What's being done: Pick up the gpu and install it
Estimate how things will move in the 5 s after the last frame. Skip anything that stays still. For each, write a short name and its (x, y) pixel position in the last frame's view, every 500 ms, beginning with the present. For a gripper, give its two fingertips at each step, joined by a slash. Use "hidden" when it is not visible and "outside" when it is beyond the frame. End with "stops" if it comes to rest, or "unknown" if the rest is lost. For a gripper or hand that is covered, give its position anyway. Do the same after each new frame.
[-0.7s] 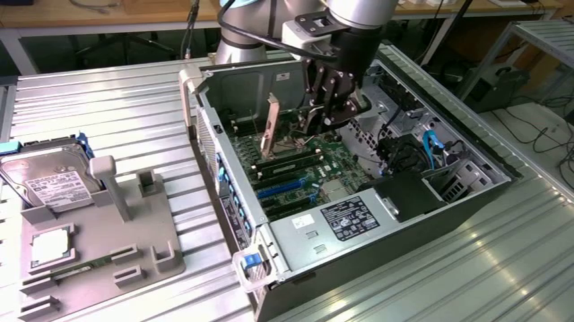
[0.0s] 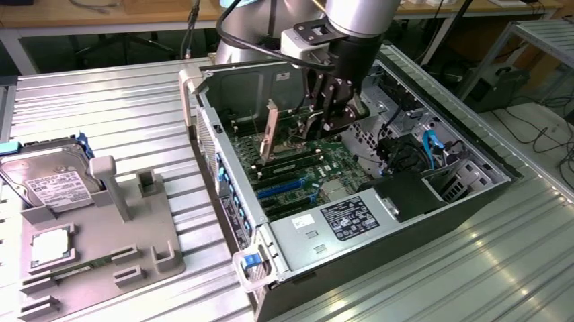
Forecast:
graphics card with metal bracket: (288, 139) (287, 142) (285, 145) (284, 148) (284, 149) (281, 152) (278, 154) (275, 157) (271, 162) (269, 164) (267, 167)
gripper: (316, 128)/(322, 135) (314, 131)/(320, 139) (313, 135)/(319, 143) (313, 138)/(318, 146) (314, 139)/(319, 147) (313, 140)/(318, 148) (307, 146)/(311, 154) (306, 148)/(311, 155) (299, 152)/(304, 160) (298, 154)/(303, 162) (295, 158)/(300, 166)

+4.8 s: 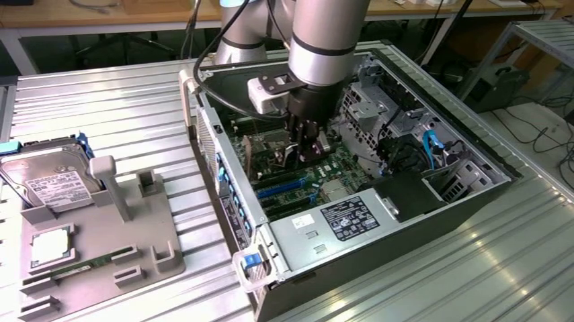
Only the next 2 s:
graphics card with metal bracket: (268, 165) (266, 168) (265, 171) (263, 174) (261, 177)
gripper: (296, 157)/(301, 164) (295, 161)/(300, 169) (291, 164)/(296, 172) (290, 168)/(295, 175) (288, 170)/(292, 178)

